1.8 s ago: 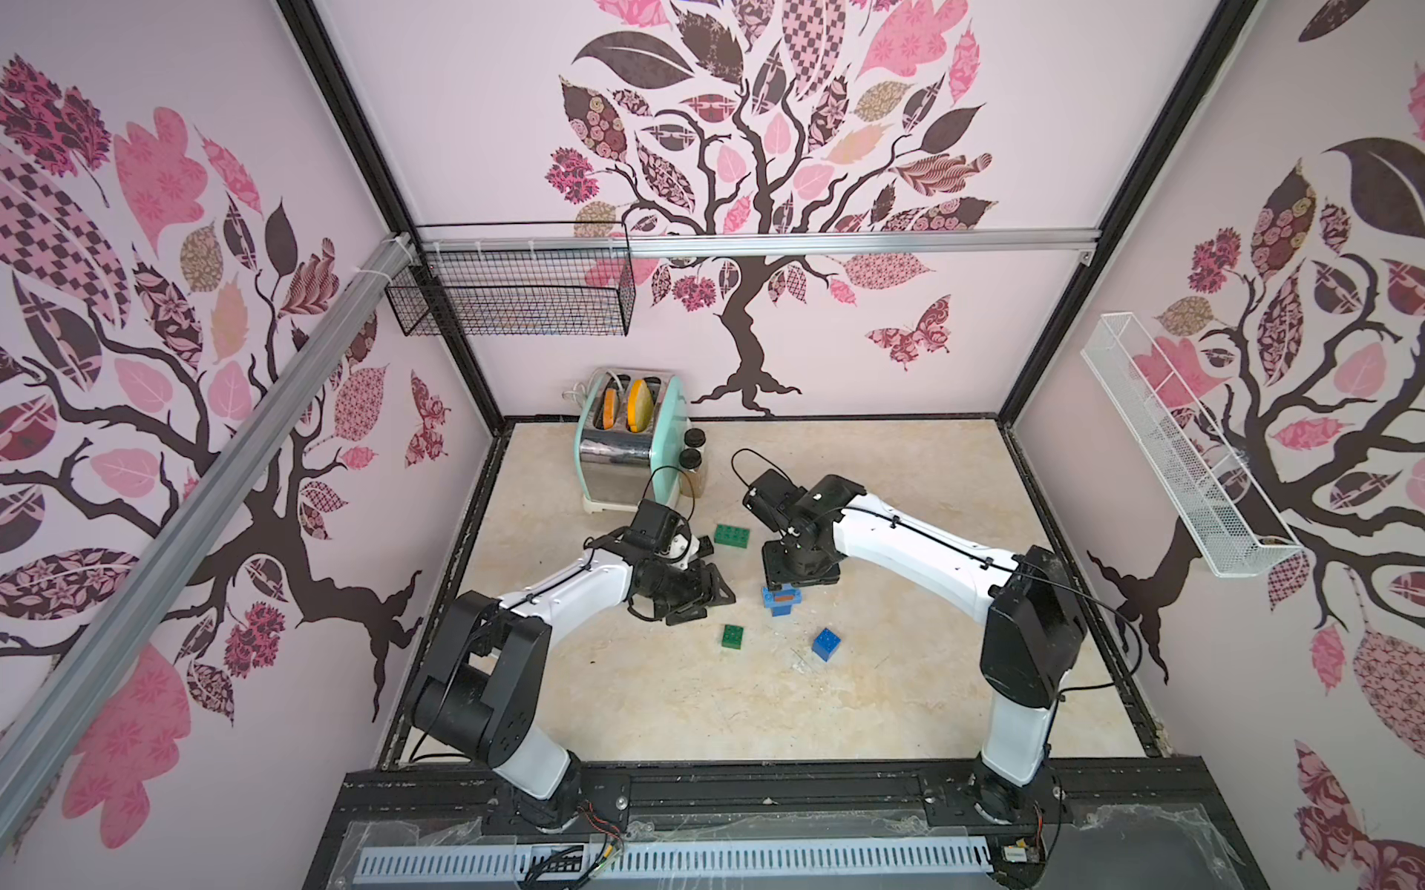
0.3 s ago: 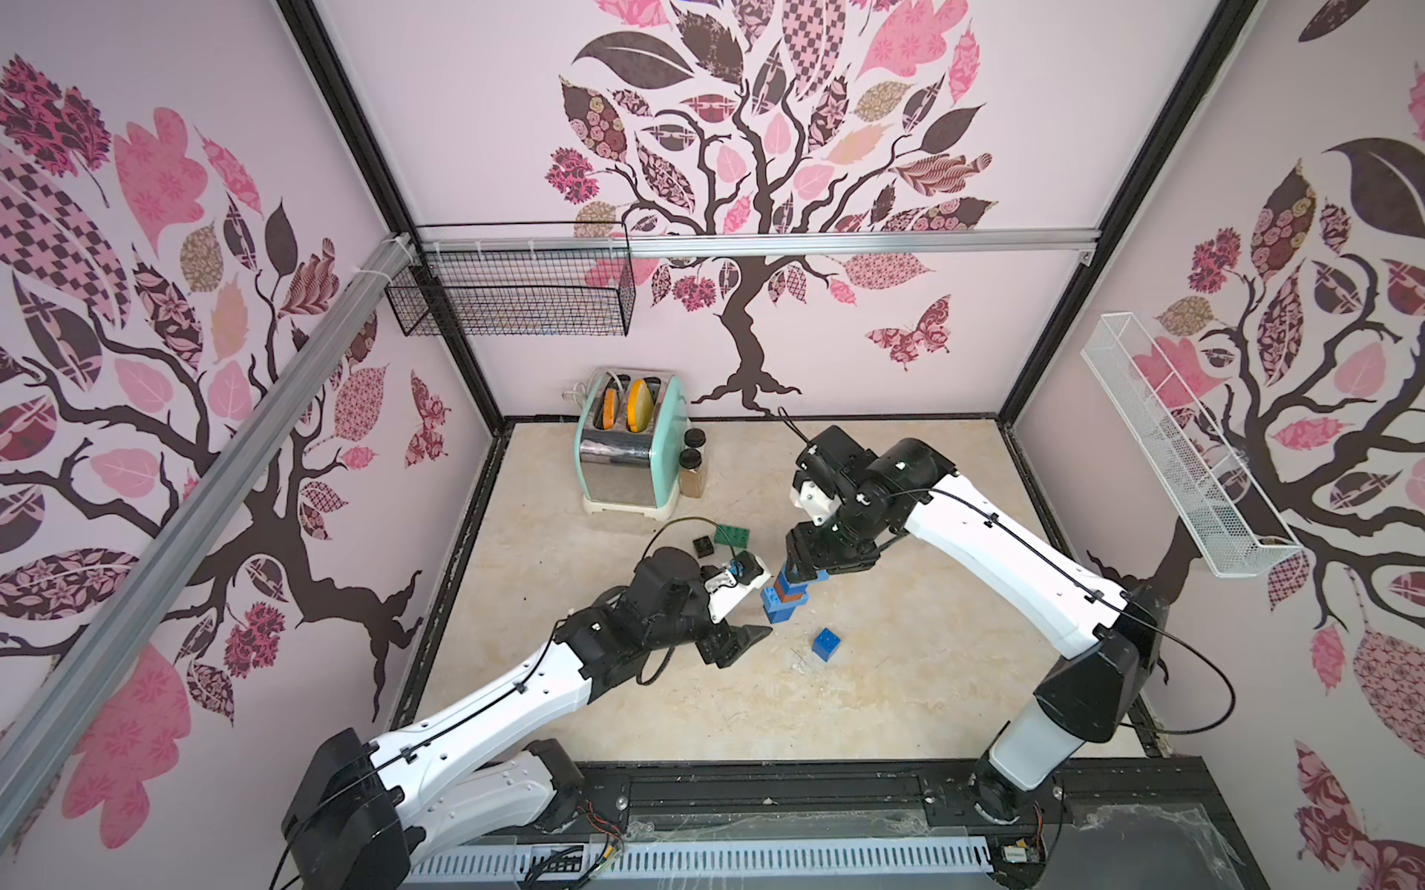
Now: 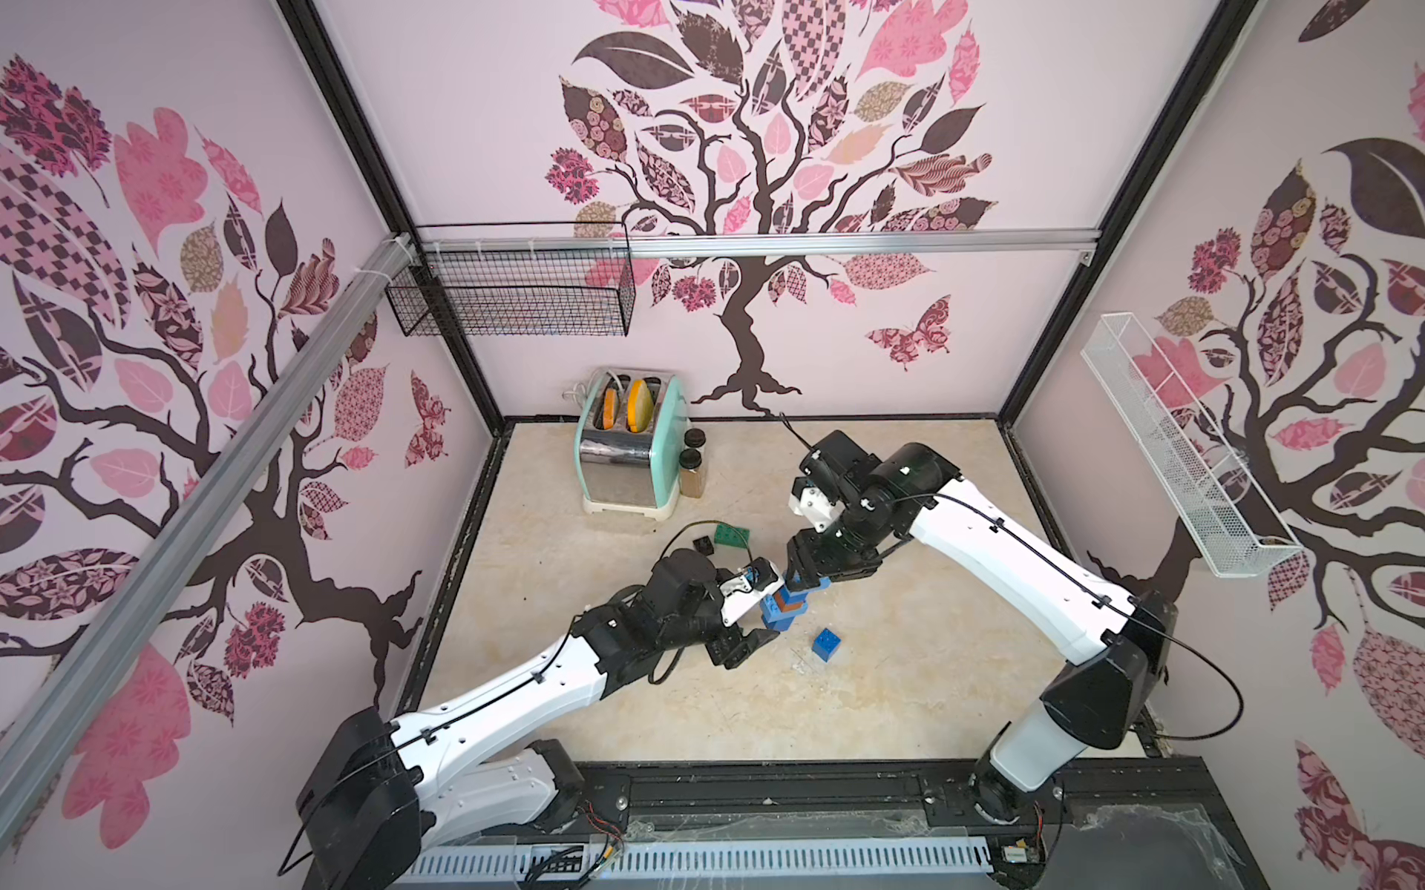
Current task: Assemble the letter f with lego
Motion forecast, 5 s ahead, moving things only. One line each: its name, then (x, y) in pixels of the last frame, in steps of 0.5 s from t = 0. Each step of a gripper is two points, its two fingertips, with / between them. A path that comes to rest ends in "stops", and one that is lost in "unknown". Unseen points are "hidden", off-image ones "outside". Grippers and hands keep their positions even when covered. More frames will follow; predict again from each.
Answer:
blue and orange lego stack: (790, 601) (790, 601) (790, 601) (790, 601) (790, 601) (795, 578) (806, 578) (816, 573) (817, 536) (817, 542) (815, 550)
robot's left gripper: (755, 592)/(777, 634) (762, 589)/(783, 625) (766, 593)/(782, 623) (769, 598)/(781, 619) (769, 603)/(780, 621) (765, 599)/(777, 613) (797, 564)/(810, 566) (804, 560)/(816, 556) (795, 526)/(805, 518) (797, 536)/(805, 527) (785, 553)/(796, 540)
robot's right gripper: (790, 585)/(825, 579) (793, 586)/(827, 580) (793, 586)/(827, 580) (792, 584)/(826, 579) (788, 584)/(832, 578) (825, 535)/(878, 540) (872, 546)/(929, 558) (878, 562)/(936, 576) (875, 570)/(931, 584) (873, 580)/(929, 593) (870, 582)/(926, 596)

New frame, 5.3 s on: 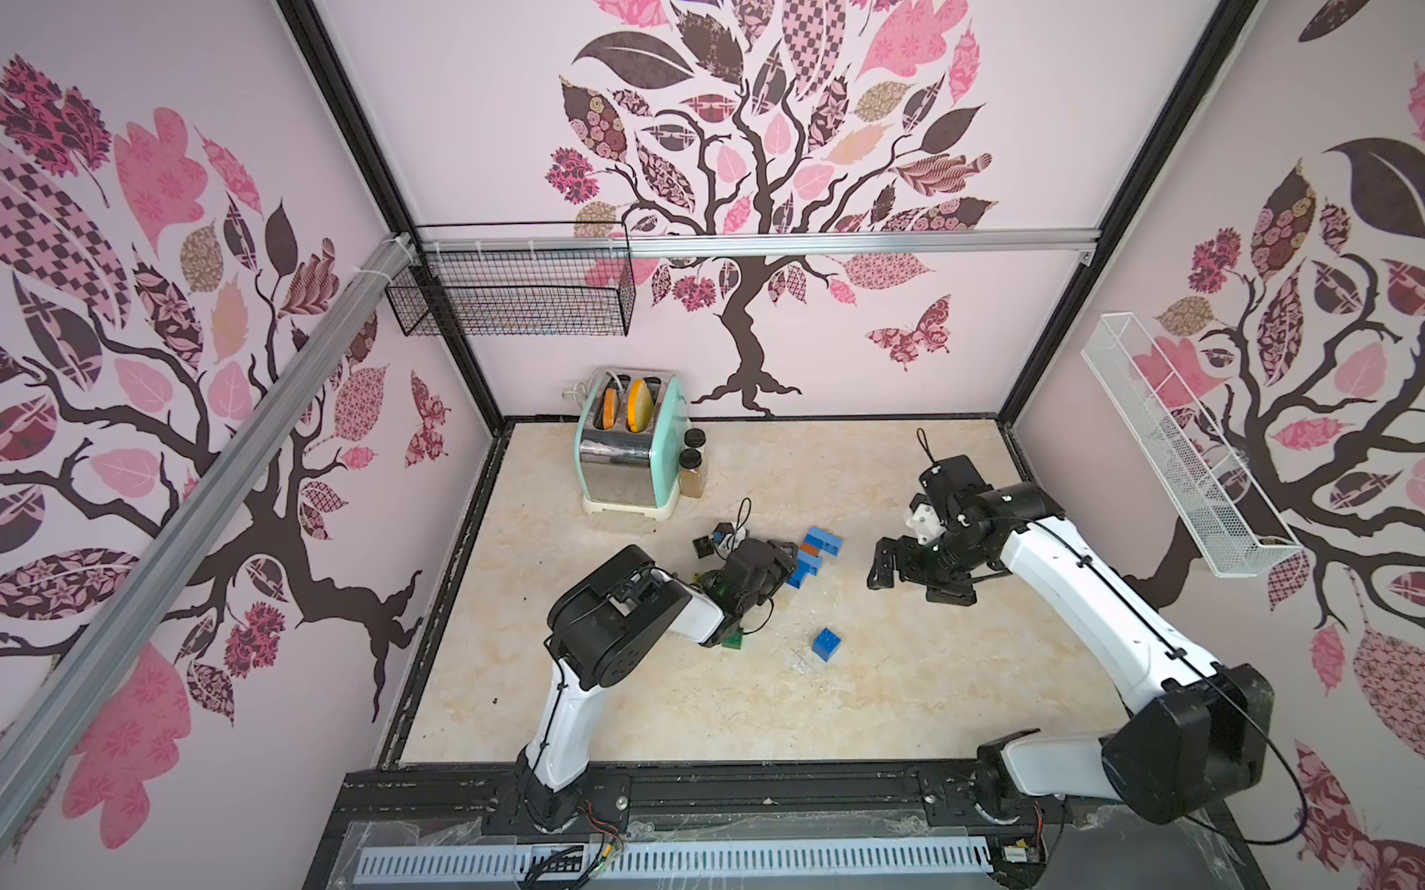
small blue lego brick: (826, 643) (826, 643) (826, 643) (826, 643) (826, 643) (826, 643) (826, 643) (826, 643) (827, 645) (821, 645) (799, 632)
robot's left gripper: (780, 561)/(793, 545) (772, 555)/(798, 541) (773, 590)/(805, 586) (776, 579)/(808, 579) (787, 581)/(819, 584) (792, 591)/(825, 594) (715, 574)/(766, 575) (651, 642)/(705, 631) stops
robot's right gripper: (869, 583)/(924, 597) (866, 587)/(921, 602) (865, 590)/(919, 606) (865, 594)/(919, 609) (865, 601)/(919, 617) (863, 610)/(917, 625) (815, 636)/(867, 628) (806, 644)/(846, 634) (810, 645)/(840, 637) (814, 647)/(832, 642) (777, 619)/(793, 617)

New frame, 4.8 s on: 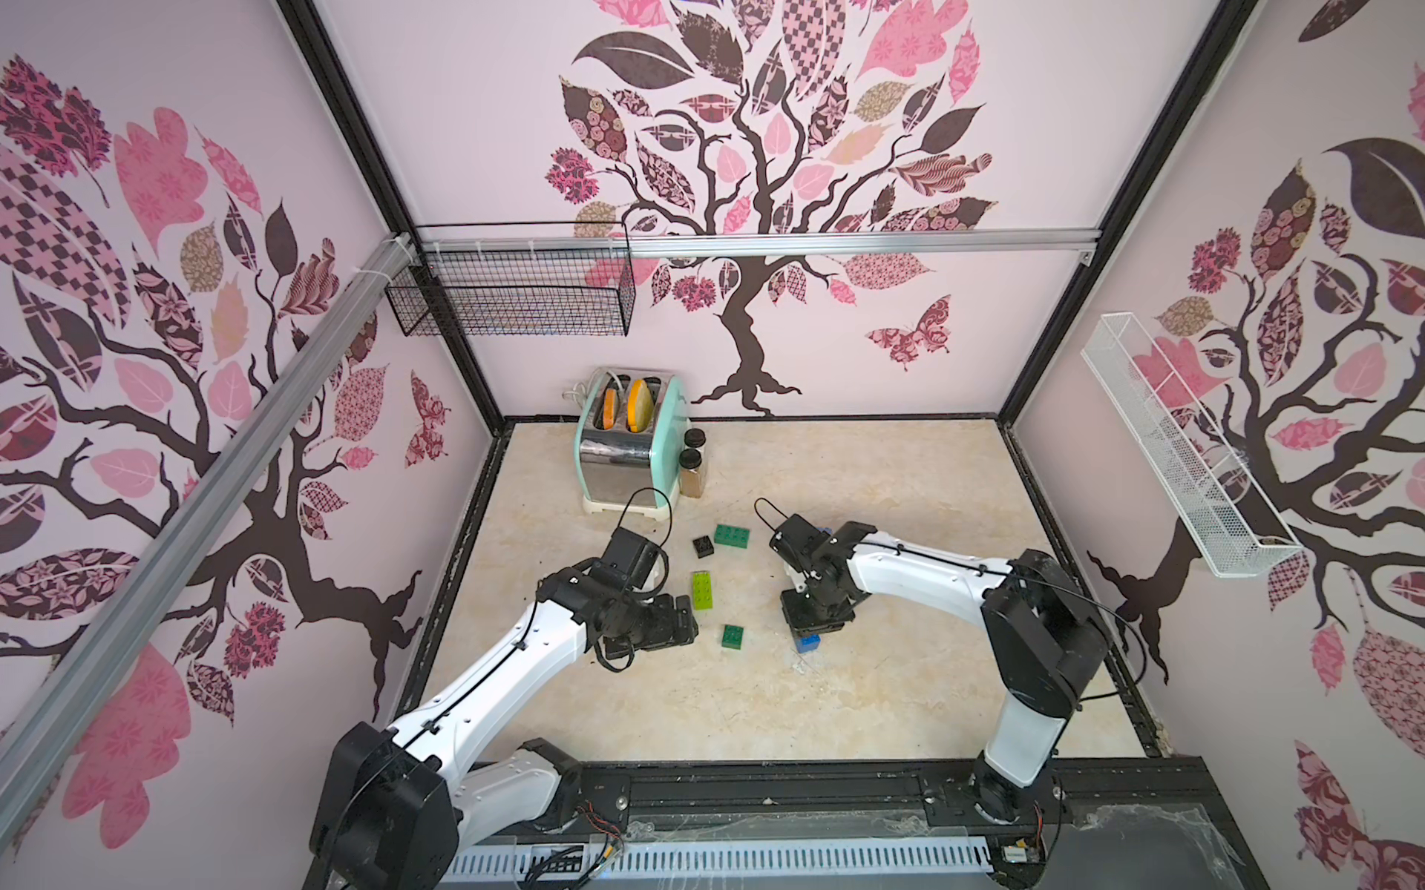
small blue lego brick: (806, 639) (784, 619) stops
long dark green lego brick: (730, 536) (730, 536) (730, 536) (730, 536) (730, 536) (730, 536) (741, 536) (746, 538) (768, 547) (773, 567) (779, 586)
robot's left gripper: (644, 642)/(696, 631) (641, 643)/(693, 633) (639, 642)/(691, 631) (642, 636)/(694, 624) (642, 638)/(694, 627) (642, 639)/(694, 629) (641, 640)/(693, 630) (642, 641)/(694, 631) (654, 635)/(699, 616) (677, 626)/(712, 611) (679, 624)/(712, 610)
robot's right gripper: (793, 634)/(810, 631) (767, 612)/(785, 611) (758, 609)/(794, 607) (708, 542)/(759, 546) (716, 527)/(762, 538) (714, 528)/(752, 539) (724, 533)/(758, 540) (728, 537)/(760, 539) (744, 547)/(780, 547) (774, 606)/(811, 603) (765, 604)/(802, 601)

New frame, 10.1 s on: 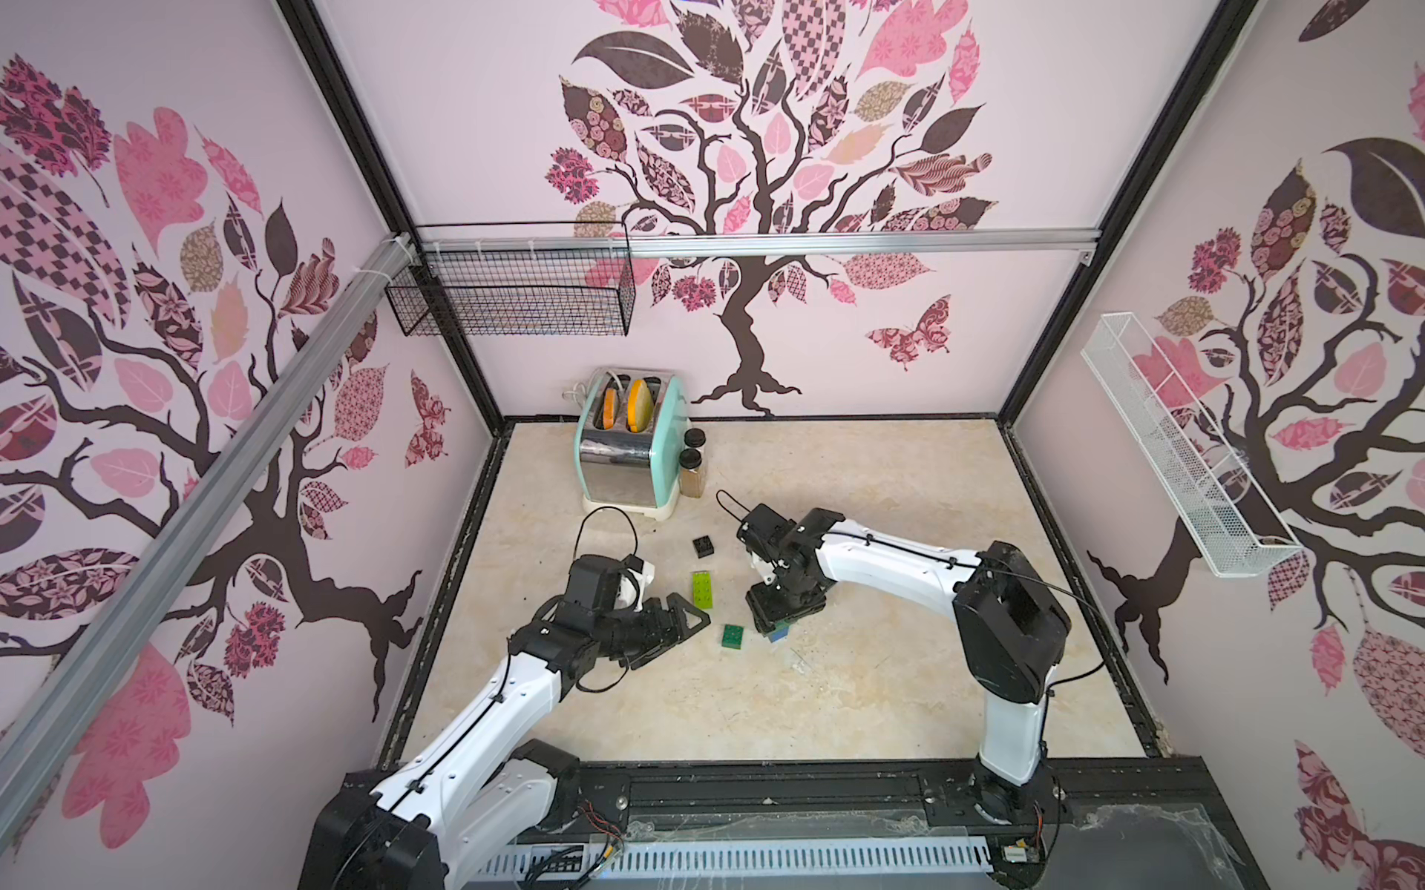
small black lego brick: (704, 545) (704, 545) (704, 545) (704, 545) (704, 545) (706, 545) (710, 544) (728, 540) (739, 538) stops
robot's left gripper: (675, 642)/(709, 622) (671, 649)/(706, 628) (664, 647)/(702, 626) (661, 647)/(700, 625) (660, 615)/(699, 592) (677, 559)/(714, 540) (685, 556)/(720, 537) (716, 541)/(749, 525) (711, 552)/(748, 536) (647, 610)/(689, 588) (640, 612)/(682, 589)
robot's right gripper: (758, 631)/(790, 618) (759, 624)/(792, 615) (761, 598)/(797, 596) (761, 598)/(802, 596) (758, 580)/(807, 577) (773, 555)/(829, 551) (797, 564)/(853, 561) (809, 574)/(864, 572) (804, 565)/(858, 563) (743, 534)/(792, 534) (733, 543)/(777, 532)

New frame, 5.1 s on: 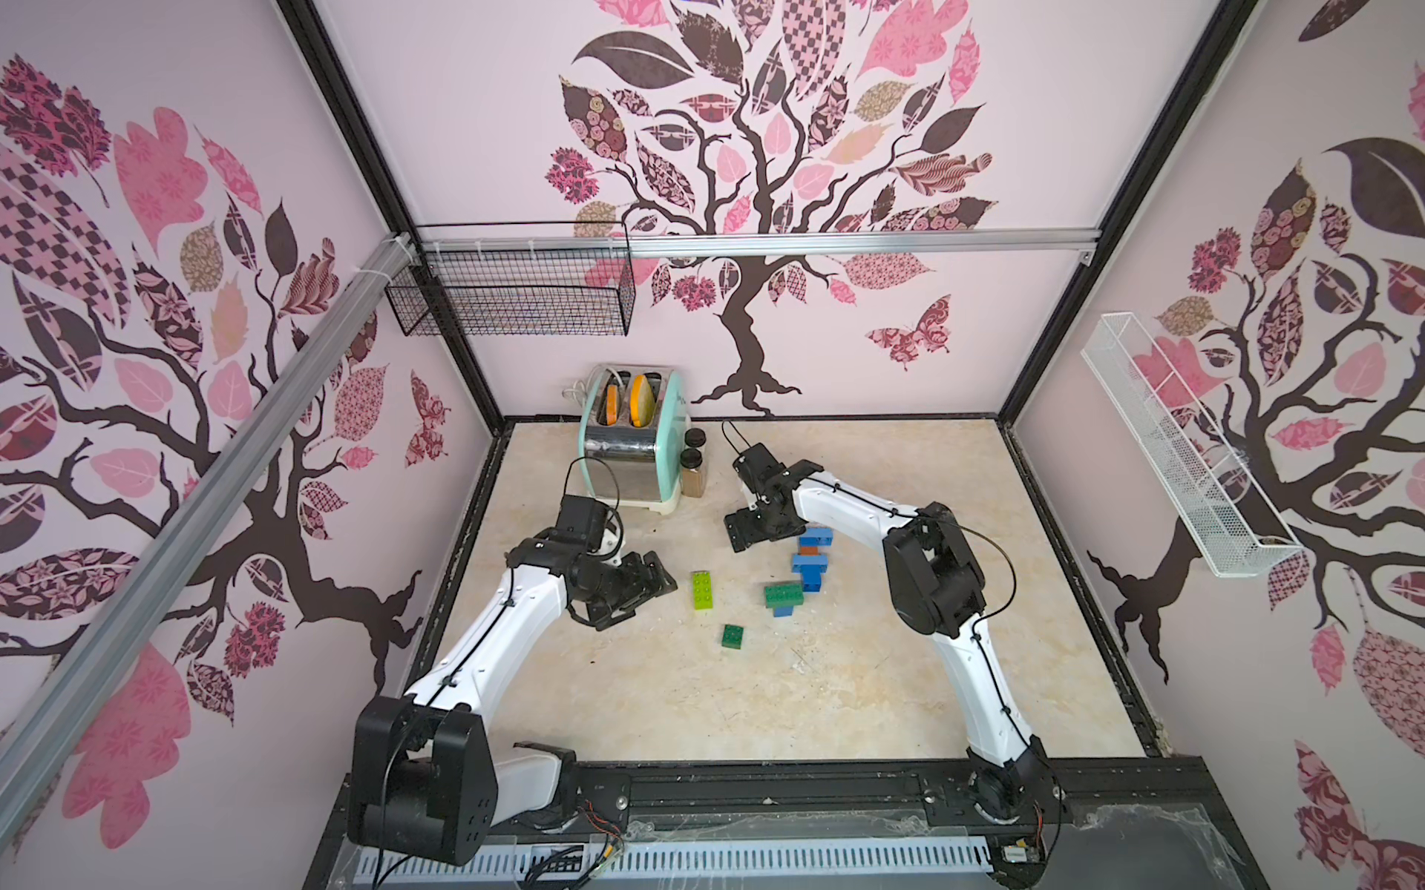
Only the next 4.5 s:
small black lego brick: (741, 538) (746, 536) (746, 537) (746, 538) (746, 540) (752, 543) (777, 553) (777, 585) stops
robot's left gripper: (635, 612)/(675, 587) (631, 622)/(672, 597) (632, 622)/(673, 597) (632, 627)/(672, 602) (632, 631)/(672, 606) (640, 629)/(679, 605) (678, 612)/(711, 596) stops
robot's right gripper: (734, 541)/(777, 530) (732, 533)/(767, 523) (729, 538)/(757, 528) (733, 541)/(757, 532) (739, 541)/(754, 535) (744, 538)/(759, 533) (772, 557)/(789, 553) (774, 591)/(791, 588) stops

